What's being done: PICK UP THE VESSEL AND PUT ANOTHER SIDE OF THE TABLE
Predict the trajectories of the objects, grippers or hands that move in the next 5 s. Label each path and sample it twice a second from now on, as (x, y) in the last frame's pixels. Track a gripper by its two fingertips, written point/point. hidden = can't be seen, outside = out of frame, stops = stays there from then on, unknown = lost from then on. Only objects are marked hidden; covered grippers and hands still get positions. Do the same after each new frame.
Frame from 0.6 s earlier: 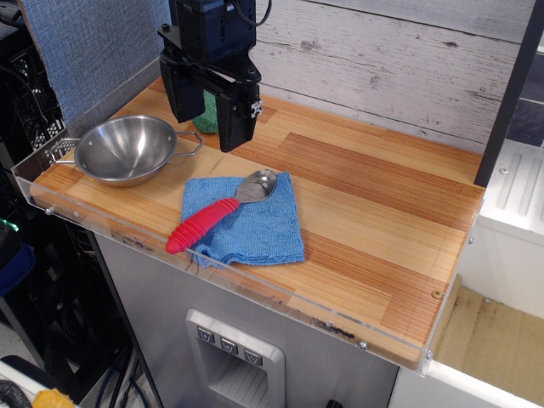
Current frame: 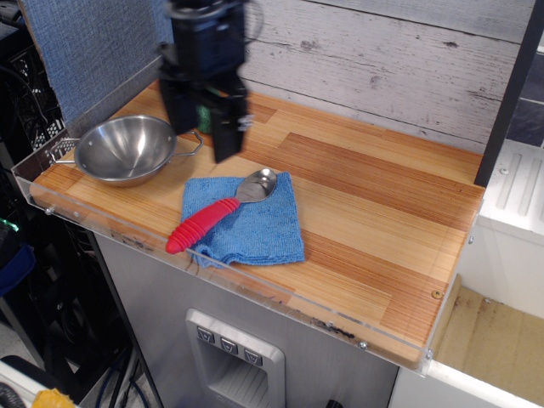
steel bowl with two handles: (126, 150) (126, 150) (126, 150) (125, 149) (123, 143) (118, 148) (99, 99) (250, 104) (353, 125) (367, 153) (369, 161)
black robot gripper: (183, 130)/(224, 159) (160, 143)/(201, 170) (137, 156)/(177, 182) (132, 166)/(166, 189) (139, 163)/(157, 177) (134, 152)/(149, 164) (124, 100)/(140, 111) (276, 114)/(292, 124) (379, 143)/(394, 152) (387, 170)/(401, 180) (384, 172)/(405, 186)

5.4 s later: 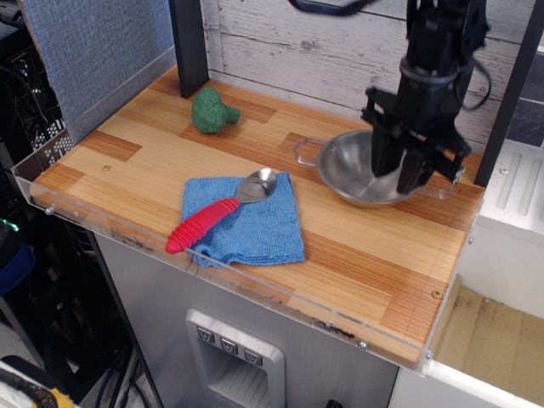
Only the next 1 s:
black robot gripper: (382, 173)/(408, 190) (303, 99)/(356, 127) (206, 62)/(269, 86)

